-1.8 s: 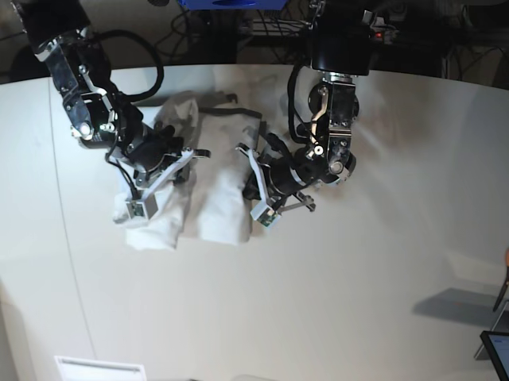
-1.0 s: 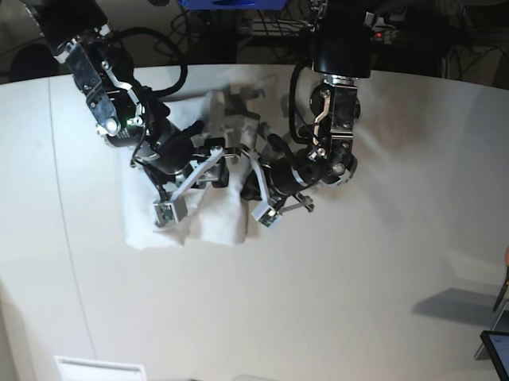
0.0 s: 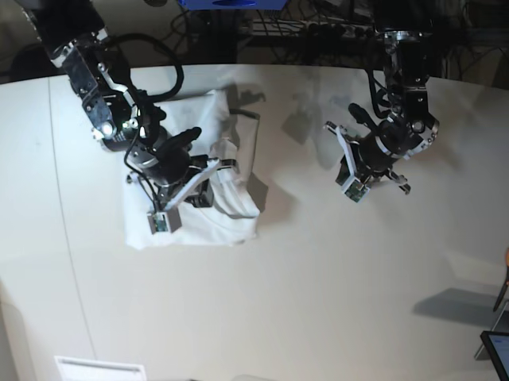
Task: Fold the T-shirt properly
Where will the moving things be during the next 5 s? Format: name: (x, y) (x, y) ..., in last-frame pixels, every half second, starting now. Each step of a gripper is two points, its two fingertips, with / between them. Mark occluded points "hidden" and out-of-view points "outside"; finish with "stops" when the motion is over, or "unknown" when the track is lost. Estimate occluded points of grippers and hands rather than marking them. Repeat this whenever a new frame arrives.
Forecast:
white T-shirt: (188, 171) (188, 171) (188, 171) (188, 171) (188, 171) (188, 170) (187, 169) (187, 169) (187, 169) (186, 173) (191, 185)
robot's left gripper: (340, 176)/(340, 176) (368, 168)/(368, 168) (377, 169)/(377, 169) (377, 166)/(377, 166) (377, 166)/(377, 166) (377, 166)/(377, 166) (374, 169)/(373, 169) (334, 131)/(333, 131) (295, 103)/(295, 103) (248, 114)/(248, 114) (277, 174)/(277, 174)
robot's right gripper: (219, 201)/(217, 201) (205, 144)/(204, 144) (243, 121)/(242, 121) (249, 154)/(248, 154) (243, 211)/(242, 211) (225, 225)/(223, 225) (204, 237)/(203, 237) (116, 187)/(115, 186) (105, 162)/(104, 161) (128, 135)/(127, 135) (160, 127)/(159, 127)

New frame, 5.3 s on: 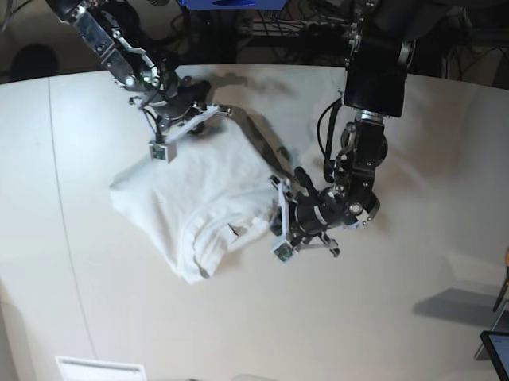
white T-shirt: (202, 193) (205, 193) (205, 193) (204, 194) (201, 198) (198, 201) stops
robot's left gripper: (276, 217)/(276, 217) (286, 271)/(286, 271) (330, 175)/(329, 174) (302, 182)/(302, 182) (279, 222)/(279, 222) (247, 242)/(246, 242) (290, 245)/(290, 245) (258, 200)/(258, 200) (230, 167)/(230, 167) (248, 167)/(248, 167) (262, 200)/(262, 199)
robot's right gripper: (202, 124)/(201, 124) (207, 115)/(205, 114) (127, 138)/(126, 137) (112, 196)/(111, 196) (122, 194)/(121, 193) (136, 167)/(135, 167) (110, 186)/(108, 186) (155, 168)/(154, 168) (168, 172)/(167, 172) (161, 154)/(159, 154) (165, 194)/(164, 194)

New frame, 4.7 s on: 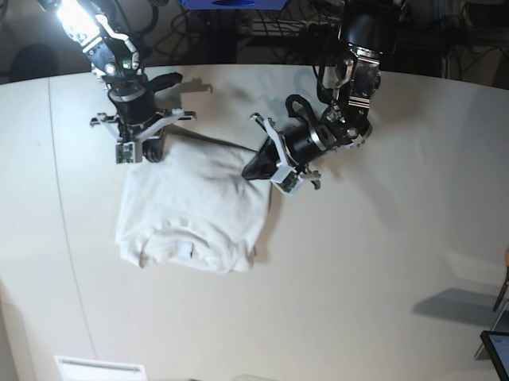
robot's left gripper: (249, 170)/(248, 169) (235, 210)/(234, 209) (247, 195)/(247, 195) (226, 249)/(226, 249) (214, 249)/(214, 249) (235, 288)/(235, 288) (291, 204)/(291, 204) (344, 179)/(344, 178) (358, 121)/(358, 121) (388, 46)/(388, 46) outside
robot's right gripper: (164, 156)/(162, 156) (163, 198)/(162, 198) (161, 189)/(160, 189) (148, 241)/(147, 241) (142, 239)/(141, 239) (146, 254)/(144, 254) (132, 200)/(131, 200) (115, 171)/(114, 171) (81, 120)/(80, 120) (94, 49)/(93, 50) outside

